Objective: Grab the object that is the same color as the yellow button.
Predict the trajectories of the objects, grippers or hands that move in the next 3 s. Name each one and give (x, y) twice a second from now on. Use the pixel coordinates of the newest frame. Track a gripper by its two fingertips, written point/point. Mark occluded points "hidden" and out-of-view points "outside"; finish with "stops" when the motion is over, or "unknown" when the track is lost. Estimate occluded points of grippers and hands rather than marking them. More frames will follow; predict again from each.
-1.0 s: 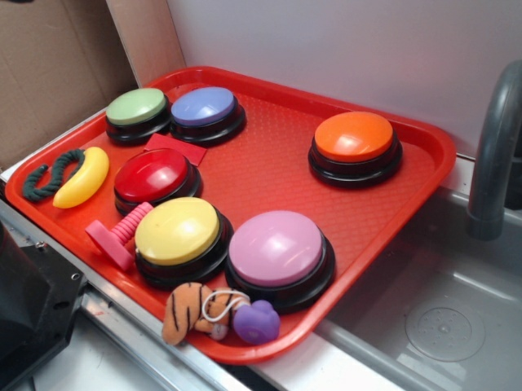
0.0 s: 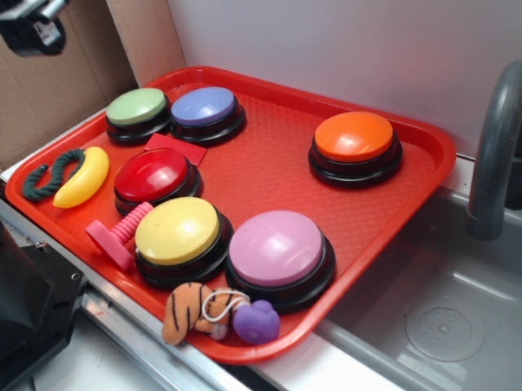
yellow toy banana: (84, 178) (84, 178) (84, 178) (84, 178) (84, 179) (81, 176) (69, 153)
robot's right gripper: outside/(50, 50) (19, 97)/(80, 85) (40, 138)/(98, 123) (60, 159)/(115, 145) (66, 176)/(120, 163) (79, 176)/(116, 168) (71, 149)/(109, 142)

